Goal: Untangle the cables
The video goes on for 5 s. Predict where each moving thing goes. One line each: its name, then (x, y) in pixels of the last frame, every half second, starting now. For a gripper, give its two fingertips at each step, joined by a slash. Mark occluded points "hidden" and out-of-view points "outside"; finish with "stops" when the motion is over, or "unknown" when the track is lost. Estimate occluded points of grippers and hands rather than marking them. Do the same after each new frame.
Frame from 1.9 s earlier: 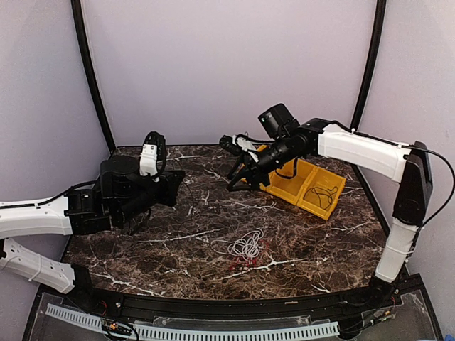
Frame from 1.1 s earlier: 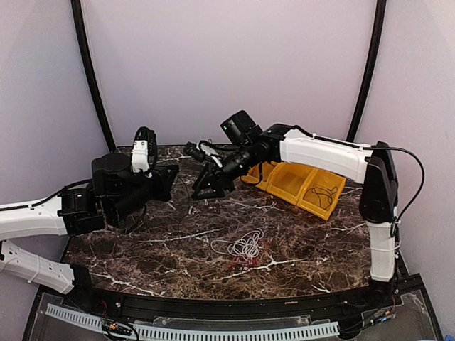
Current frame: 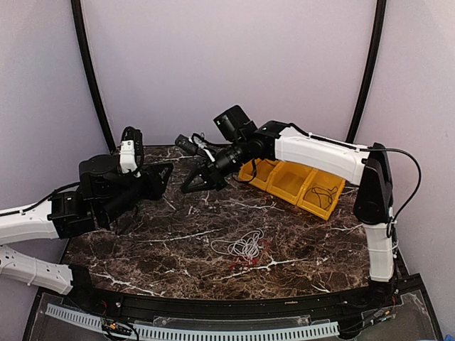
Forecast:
black cable: (181, 190) (210, 141) (267, 142) (323, 141) (323, 158) (327, 161) (329, 161) (333, 166) (328, 181) (322, 185) (321, 186)
robot's left gripper: (163, 166)/(172, 165) (140, 166)/(160, 166) (164, 159)/(185, 165) (163, 160)/(183, 167) (163, 161)/(182, 167) (164, 162)/(183, 168) (164, 162)/(183, 168) stops
robot's right gripper: (183, 191)/(183, 191) (222, 125)/(222, 125) (286, 113)/(286, 113) (341, 113)/(342, 113) (341, 139)/(341, 139) (348, 138)/(348, 138) (350, 137)/(351, 137) (353, 143)/(354, 143) (347, 161)/(347, 161) (332, 177)/(333, 177) (332, 185)/(332, 185)

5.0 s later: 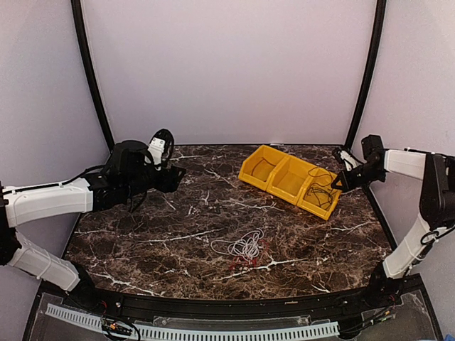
robot's left gripper: (167, 165)/(185, 171) (168, 165)/(186, 172) (168, 166)/(186, 172) (168, 166)/(186, 172) (188, 179)/(199, 186) (205, 213)/(214, 219) (205, 236)/(211, 242) (224, 235)/(231, 239) (236, 242)/(241, 244) (236, 241)/(237, 241) (231, 225)/(232, 225)
robot's right gripper: (332, 185)/(332, 185) (344, 188)/(344, 188) (335, 186)/(336, 186) (325, 193)/(327, 192) (333, 171)/(342, 165) (288, 196)/(291, 185) (249, 238)/(249, 229) (247, 240)/(248, 232) (261, 230)/(263, 221) (261, 230)/(263, 220) (238, 237)/(239, 229)

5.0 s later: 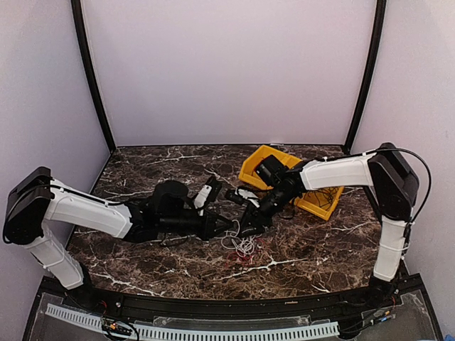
white cable: (235, 238) (221, 218) (152, 88) (161, 142) (184, 204) (202, 213) (209, 216) (215, 215) (234, 185) (257, 180) (280, 174)
robot's left gripper: (232, 225)/(232, 225) (220, 215)/(221, 215) (148, 73)/(149, 73) (161, 123)/(161, 123) (182, 183)/(182, 183) (199, 191)/(199, 191) (210, 188)/(210, 188) (214, 188)/(216, 189) (193, 180)/(207, 187) (186, 183)/(201, 190) (187, 185)/(202, 192)
robot's right gripper: (239, 236)/(240, 228) (236, 248)/(237, 247) (236, 247)/(237, 246) (237, 248)/(238, 245) (253, 225)/(255, 215) (239, 197)/(242, 186) (217, 200)/(219, 191) (216, 198)/(216, 198) (251, 156)/(252, 155) (295, 130)/(295, 130) (302, 150)/(303, 150)

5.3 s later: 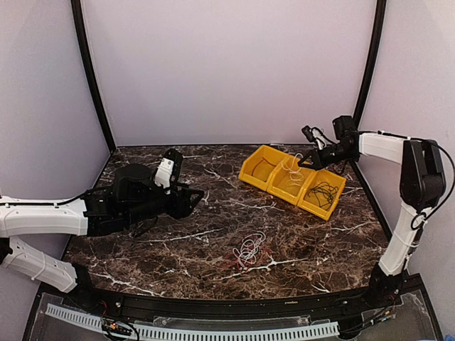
white cable: (292, 170) (292, 174) (290, 178) (291, 182) (291, 183) (291, 183) hidden hidden hidden hidden hidden
white cable: (249, 249) (249, 249) (249, 249) (249, 249) (249, 249) (249, 249) (248, 249) (247, 251) (247, 249) (248, 242) (241, 239)
white cable: (248, 251) (248, 251) (248, 251) (248, 251) (248, 251) (248, 251) (248, 252) (247, 253) (247, 252) (247, 246) (240, 242)
robot's left gripper: (188, 187)/(203, 194) (189, 191)/(204, 197) (190, 192)/(205, 198) (190, 192)/(205, 198) (193, 200)/(206, 205) (213, 244)/(221, 250) (212, 241)/(221, 246) (211, 237)/(220, 241) (216, 238)/(226, 242) (239, 227)/(247, 233) (243, 230)/(243, 230)
robot's right gripper: (299, 164)/(300, 164) (300, 172)/(300, 172) (294, 175)/(294, 175) (298, 171)/(304, 168) (303, 174)/(308, 168) (272, 216)/(273, 207) (255, 234)/(255, 226) (252, 243)/(251, 235) (251, 241)/(251, 241) (247, 225)/(247, 225) (249, 229)/(247, 225)

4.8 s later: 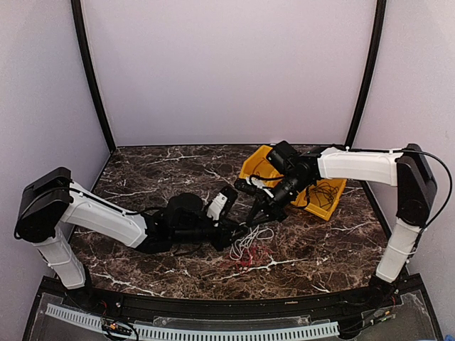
white cable: (247, 238) (233, 240) (233, 222) (180, 176) (173, 175) (203, 208) (201, 236) (199, 238) (174, 189) (66, 79) (126, 137)
white cable: (247, 242) (232, 244) (236, 227) (193, 212) (194, 214) (229, 227) (227, 236) (225, 239) (218, 222) (225, 248) (229, 250)
robot's left gripper: (243, 228)/(247, 231) (239, 231)/(239, 231) (230, 211)/(230, 211) (195, 184)/(195, 184) (149, 107)/(149, 107) (178, 155)/(179, 155) (180, 211)/(180, 211) (180, 208)/(180, 208) (157, 167)/(157, 167) (38, 44)/(38, 43) (113, 77)/(113, 77)
robot's right gripper: (248, 225)/(248, 225) (247, 238)/(245, 231) (243, 248)/(243, 248) (229, 236)/(228, 234) (244, 255)/(244, 253) (254, 230)/(254, 222) (248, 233)/(249, 221) (235, 223)/(238, 211) (244, 222)/(244, 222) (248, 223)/(248, 223) (254, 229)/(255, 224)

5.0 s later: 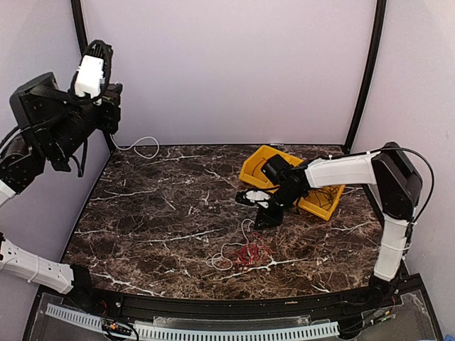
white cable: (134, 144) (190, 191) (209, 196) (228, 199) (229, 197) (230, 192) (262, 185) (293, 166) (292, 175) (292, 181) (292, 183)
robot's left gripper: (121, 86)/(122, 86) (180, 139)/(180, 140) (204, 152)/(204, 152) (212, 146)/(213, 146) (217, 142)/(217, 142) (219, 141)/(219, 141) (194, 162)/(210, 166) (189, 167)/(205, 170) (188, 169)/(205, 173) (189, 171)/(206, 174) (189, 179)/(206, 184)
robot's right gripper: (255, 228)/(257, 222) (255, 207)/(257, 195) (237, 187)/(238, 173) (226, 188)/(226, 176) (216, 189)/(215, 180) (215, 184)/(215, 184) (255, 162)/(255, 162) (284, 145)/(284, 145) (286, 158)/(286, 158) (298, 169)/(299, 168) (306, 164)/(311, 157)

